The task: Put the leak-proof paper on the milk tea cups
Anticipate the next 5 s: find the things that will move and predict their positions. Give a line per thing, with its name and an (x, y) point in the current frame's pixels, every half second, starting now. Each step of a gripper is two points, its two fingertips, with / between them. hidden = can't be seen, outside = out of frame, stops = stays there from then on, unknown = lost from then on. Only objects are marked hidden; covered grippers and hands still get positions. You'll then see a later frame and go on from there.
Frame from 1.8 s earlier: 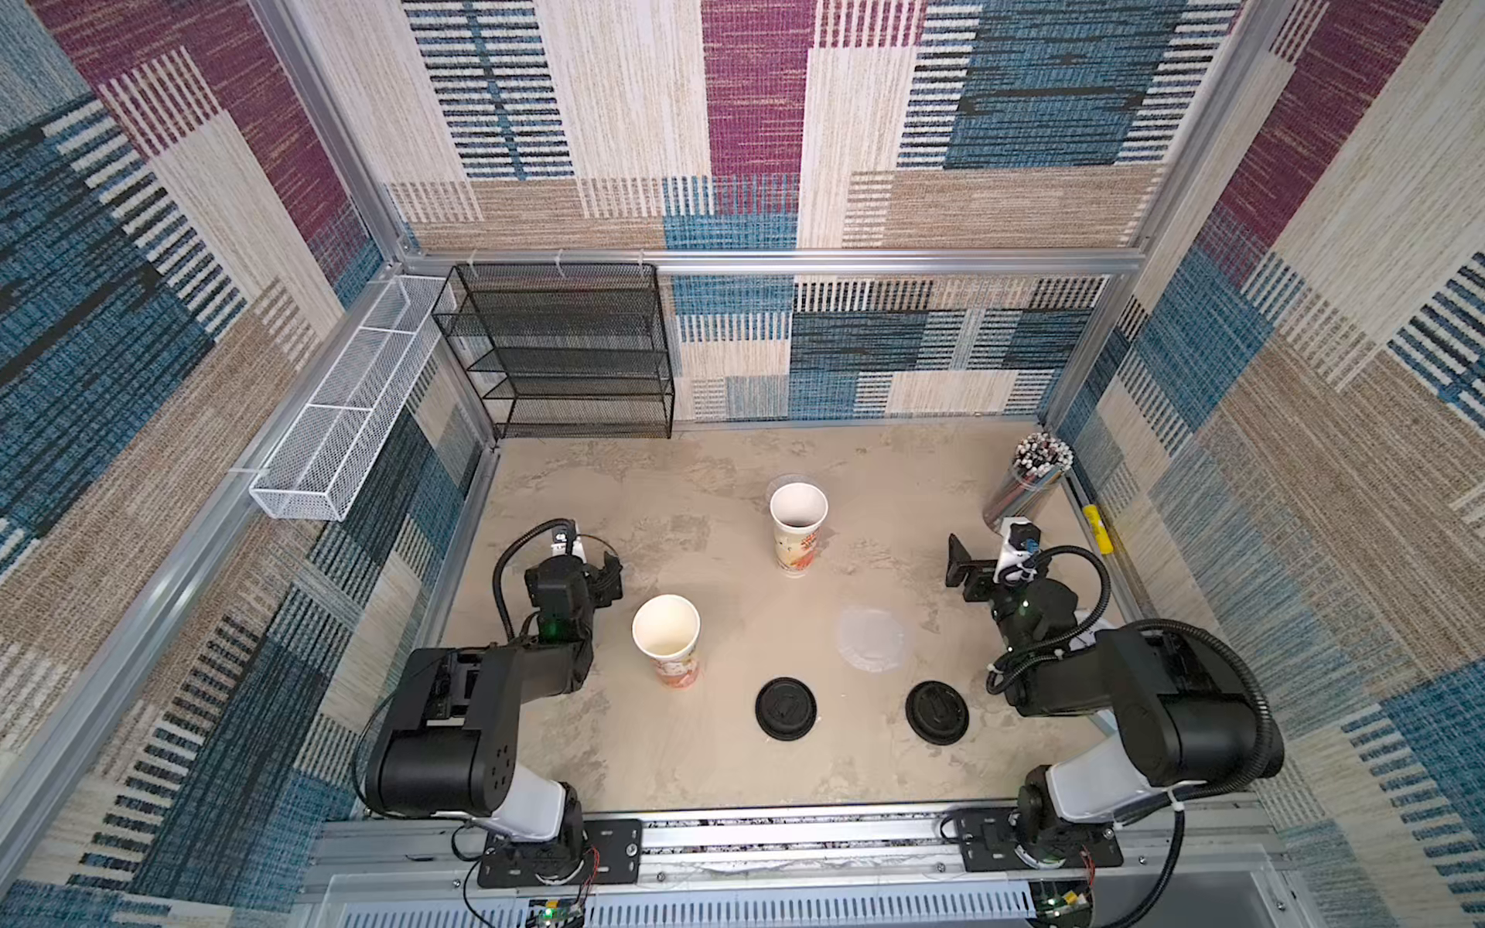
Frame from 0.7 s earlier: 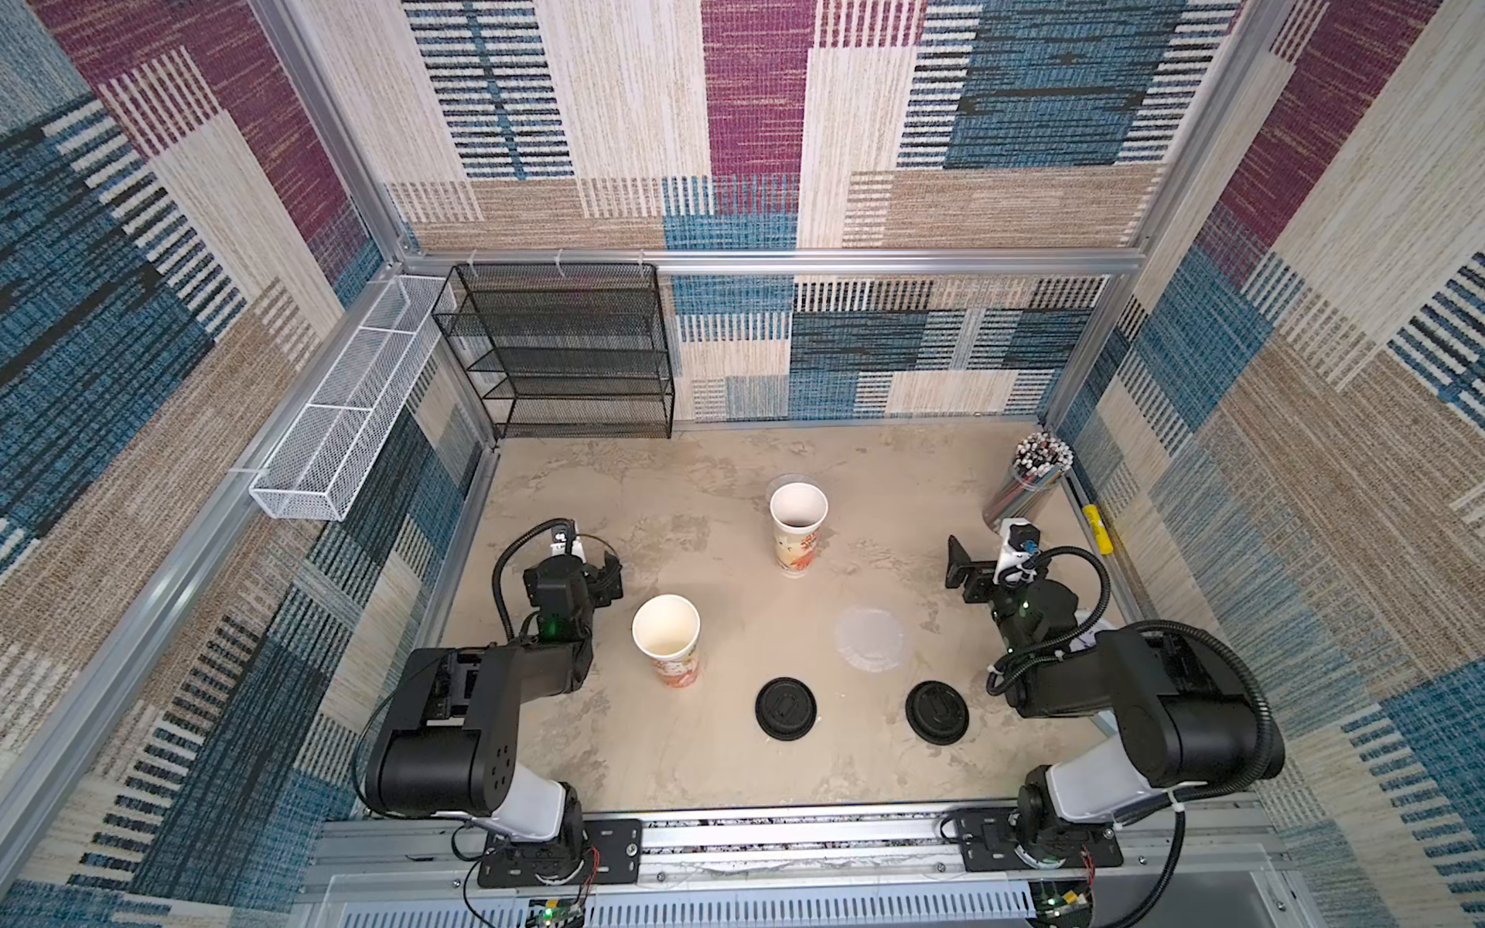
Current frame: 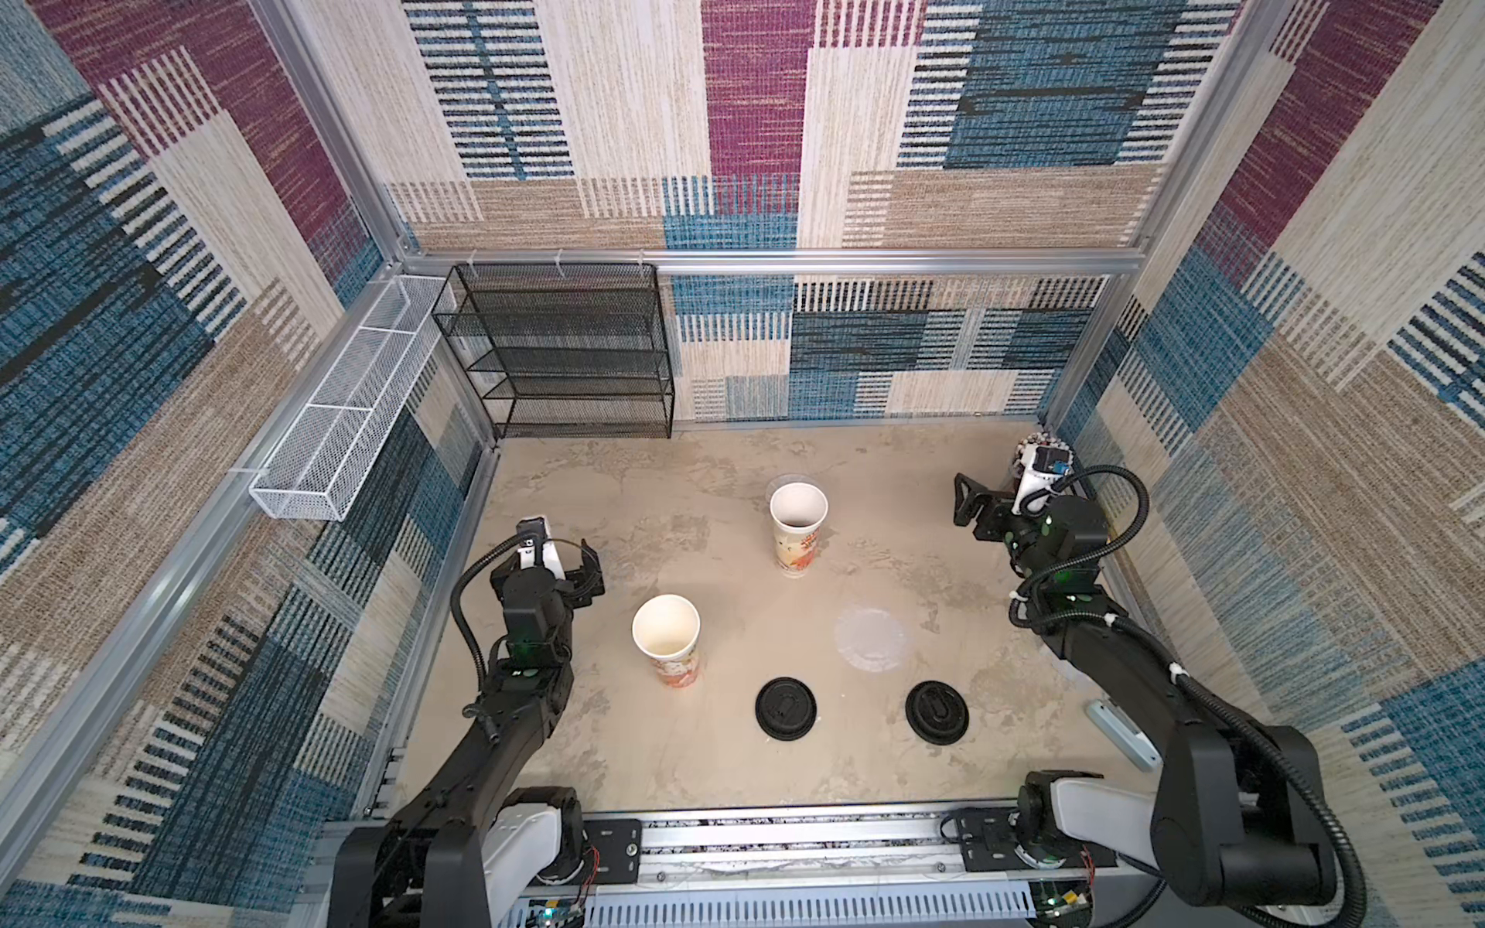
round translucent leak-proof paper: (796, 499) (796, 499) (796, 499) (796, 499) (796, 499) (796, 499) (796, 499) (810, 482) (835, 454) (820, 457) (701, 570)
robot's left gripper: (518, 554)/(581, 542) (512, 574)/(575, 557) (511, 584)/(574, 565) (511, 586)/(574, 567) (510, 585)/(573, 565) (509, 585)/(572, 565) (506, 584)/(569, 564) (498, 587)/(563, 566) (482, 632)/(538, 594) (544, 682)/(583, 640) (575, 688)/(608, 640)
robot's right gripper: (959, 477)/(1014, 482) (885, 483)/(910, 508) (830, 500)/(848, 525) (821, 499)/(834, 521) (817, 501)/(828, 518) (813, 496)/(821, 511) (814, 505)/(816, 508) (821, 501)/(821, 501) (882, 451)/(882, 451) (853, 452)/(854, 453) (718, 571)/(718, 571)

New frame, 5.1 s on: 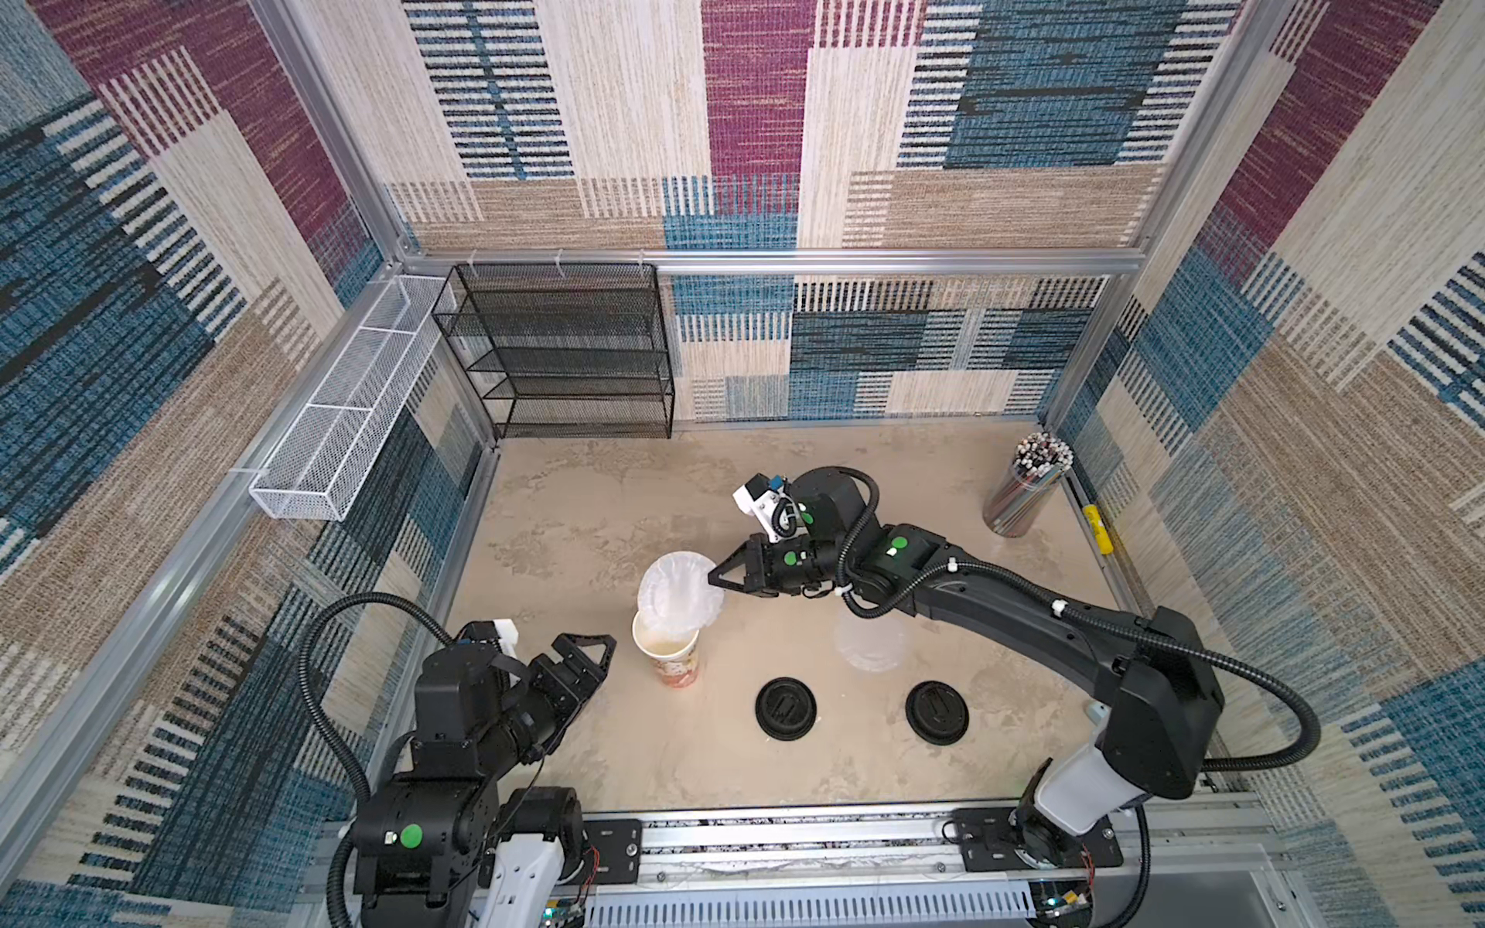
round translucent leak-proof paper: (680, 592) (666, 610) (668, 615) stops
robot's left gripper: (579, 687)/(612, 639) (598, 669)/(624, 626) (607, 658)/(630, 620) stops
robot's right gripper: (709, 579)/(710, 579) (694, 593)/(694, 593) (695, 598)/(696, 598) (695, 599)/(702, 599) (699, 603)/(700, 603) (696, 604)/(701, 604) (694, 600)/(706, 599) (698, 600)/(702, 600) (695, 605)/(696, 605) (688, 600)/(702, 598) (737, 610)/(768, 591)

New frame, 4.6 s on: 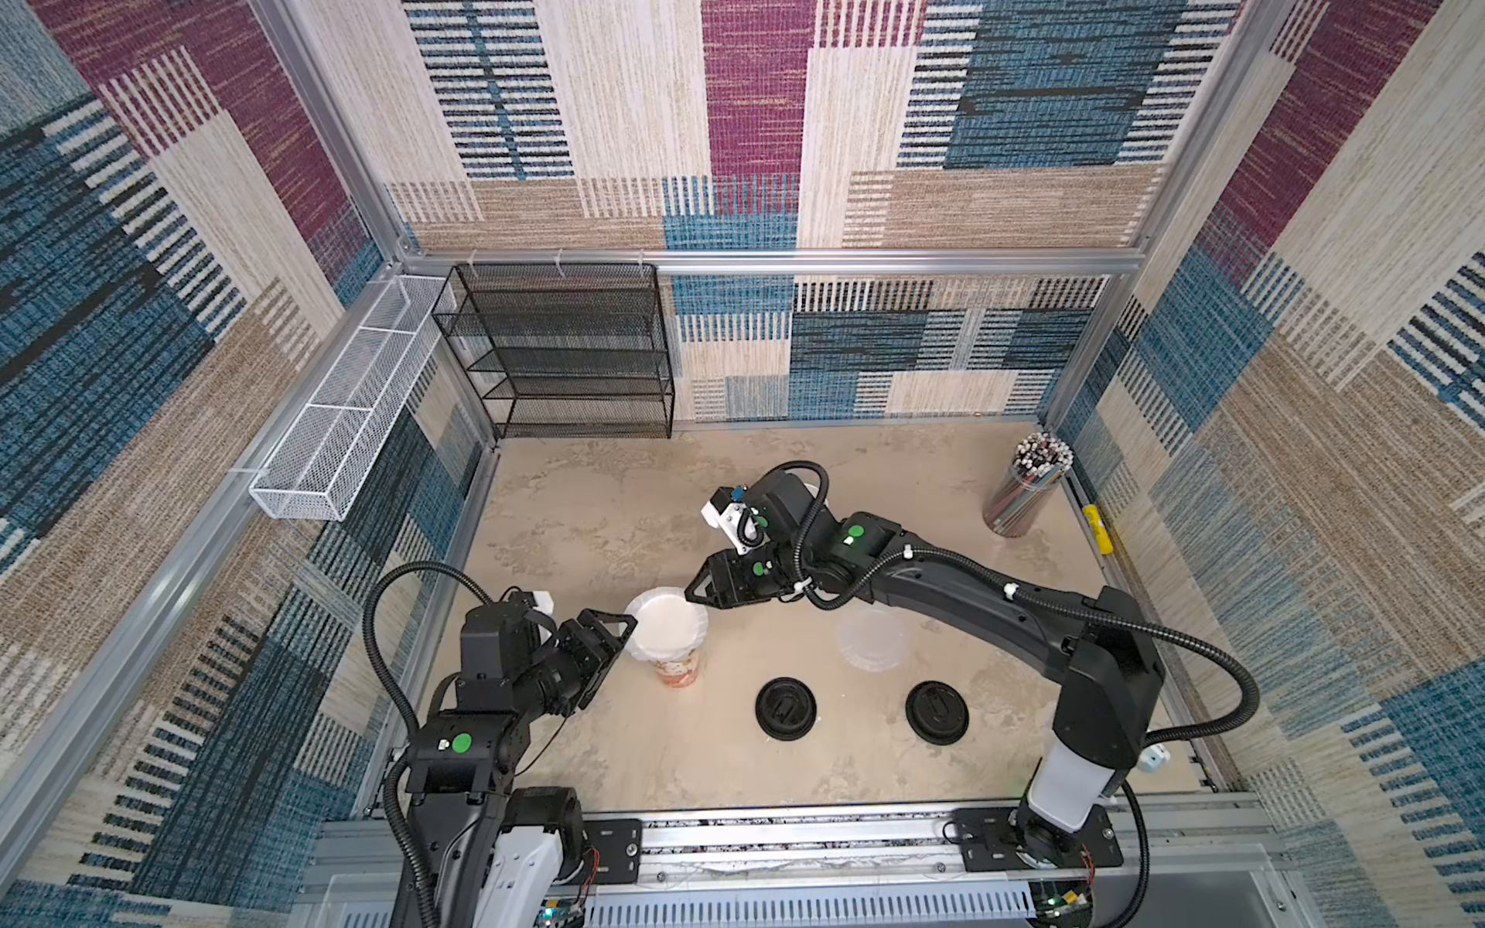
black plastic cup lid: (787, 708) (787, 708) (787, 708) (786, 708) (786, 708) (785, 708) (787, 707) (742, 631) (673, 596) (663, 616) (661, 619)
robot's left gripper: (612, 654)/(633, 619) (595, 653)/(618, 618) (583, 663)/(607, 626) (581, 664)/(606, 626) (581, 664)/(606, 626) (581, 664)/(605, 627) (581, 664)/(605, 627) (588, 659)/(612, 622) stops
robot's right gripper: (686, 596)/(707, 593) (749, 644)/(787, 612) (767, 697)/(804, 668) (766, 709)/(804, 685) (765, 721)/(806, 694) (767, 724)/(807, 696) (771, 718)/(808, 692) (725, 637)/(767, 613) (657, 606)/(699, 576) (649, 630)/(688, 596) (648, 639)/(685, 604)

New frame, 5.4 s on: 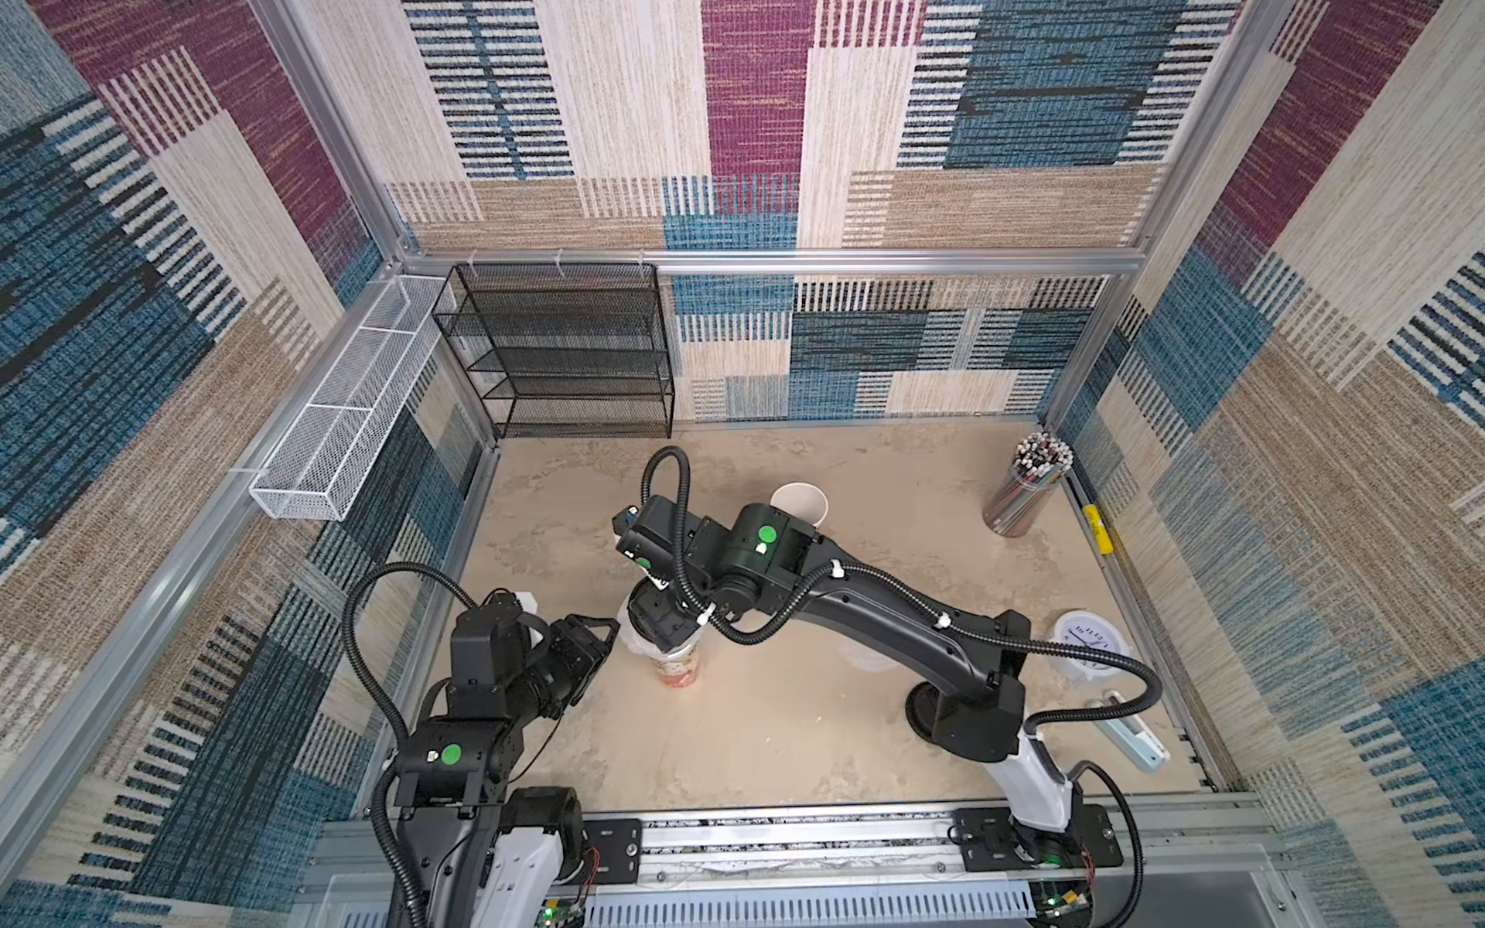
robot's left gripper: (599, 649)/(616, 622) (612, 639)/(623, 622) stops

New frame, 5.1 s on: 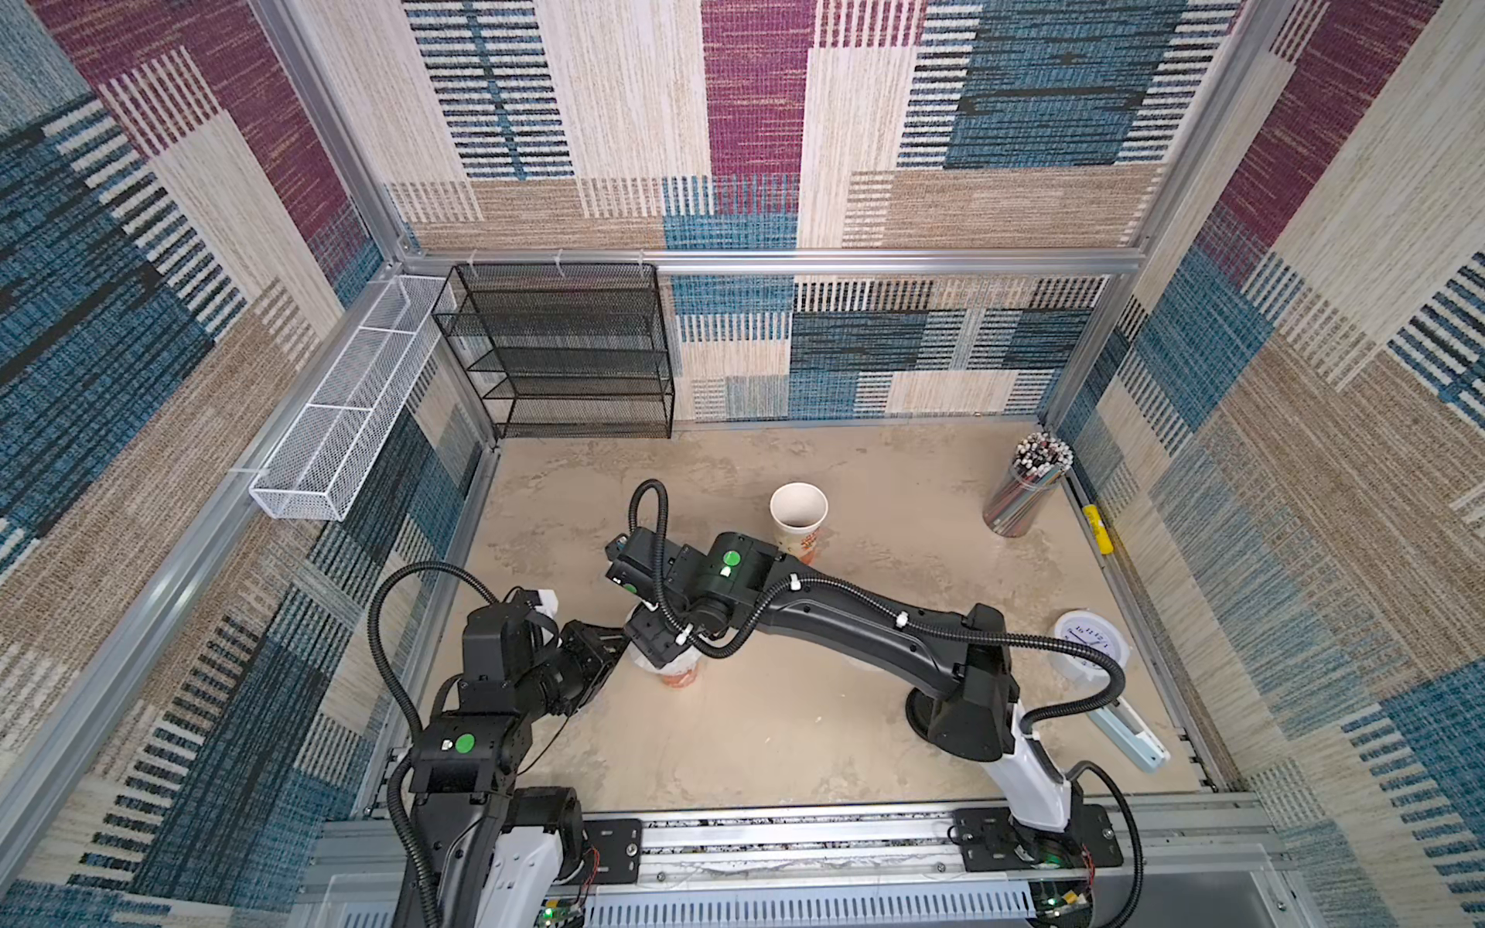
robot's left gripper: (623, 642)/(630, 632) (629, 644)/(635, 634) (634, 641)/(637, 635) (616, 643)/(623, 633) (616, 636)/(635, 611) (625, 639)/(644, 617) (628, 641)/(648, 620) stops
robot's right gripper: (647, 647)/(683, 611) (648, 647)/(684, 611) (649, 648)/(685, 613) (650, 650)/(685, 615) (649, 650)/(684, 614) (649, 652)/(682, 614) (649, 654)/(682, 615) (649, 653)/(682, 613) (645, 645)/(684, 597) (657, 600)/(699, 564) (707, 645)/(742, 628)

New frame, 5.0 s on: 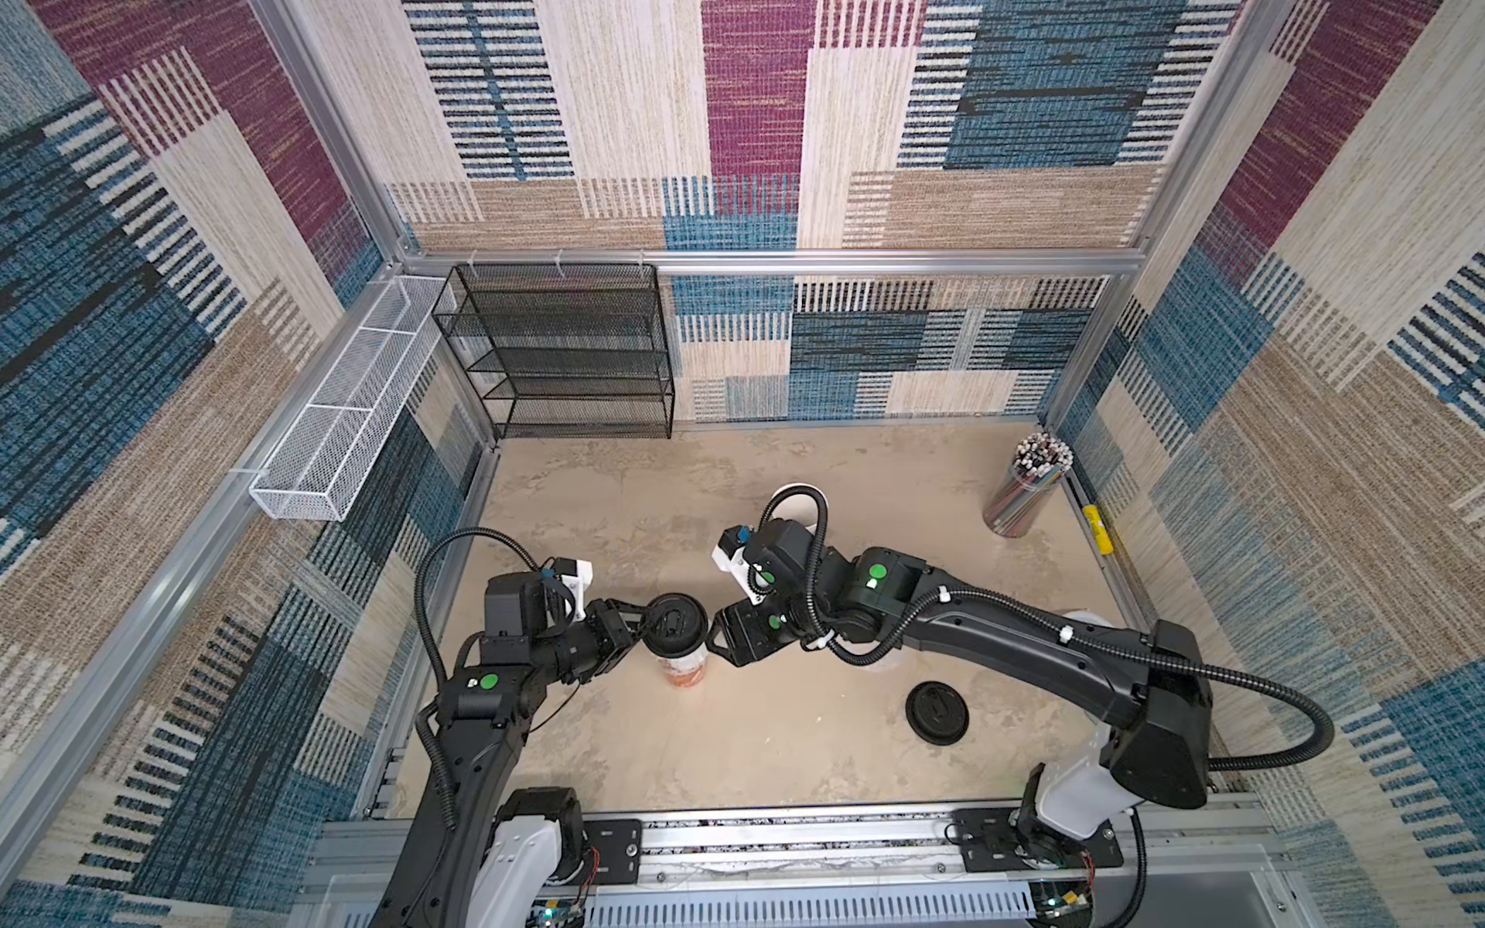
robot's right gripper: (707, 645)/(742, 628) (704, 642)/(736, 628) (701, 638)/(733, 625) (698, 639)/(728, 627) (693, 642)/(723, 632) (689, 646)/(717, 636) (688, 594)/(714, 582) (707, 594)/(725, 592) (698, 600)/(716, 598) stops

